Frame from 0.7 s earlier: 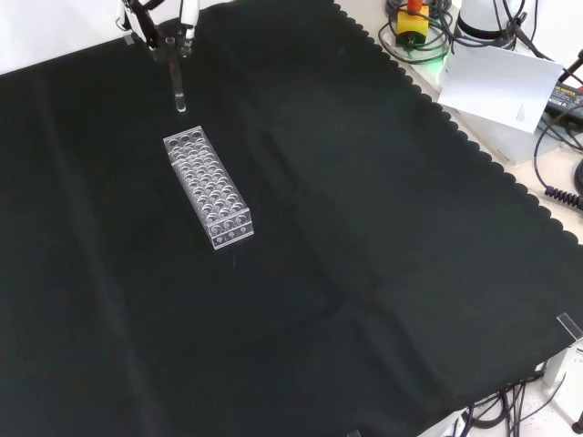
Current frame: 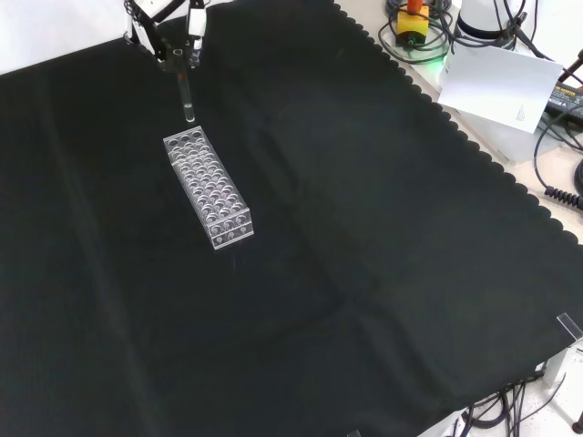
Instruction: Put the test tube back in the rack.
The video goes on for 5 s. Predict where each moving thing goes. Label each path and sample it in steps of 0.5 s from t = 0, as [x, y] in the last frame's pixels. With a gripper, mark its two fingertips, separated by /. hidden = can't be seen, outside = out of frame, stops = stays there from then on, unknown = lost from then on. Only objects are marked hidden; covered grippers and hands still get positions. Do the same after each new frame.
clear test tube: [184, 86] [190, 95] [196, 104] [197, 108] [195, 109] [194, 113] [193, 118] [192, 124] [197, 129] [204, 134] [210, 139]
robot gripper: [171, 69]/[191, 66] [176, 78]/[196, 75] [180, 87]/[201, 84] [180, 92]/[201, 89] [178, 93]/[199, 90] [177, 97]/[197, 94] [177, 104]/[197, 100] [176, 110]/[196, 106] [182, 116]/[201, 113] [189, 123]/[208, 119] [197, 130]/[215, 125]

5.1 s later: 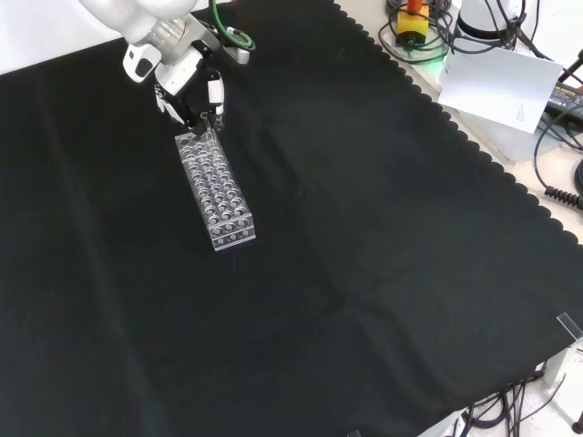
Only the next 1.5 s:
robot gripper: [199, 131]/[217, 127] [182, 119]/[215, 115] [166, 108]/[213, 102] [153, 98]/[211, 93]

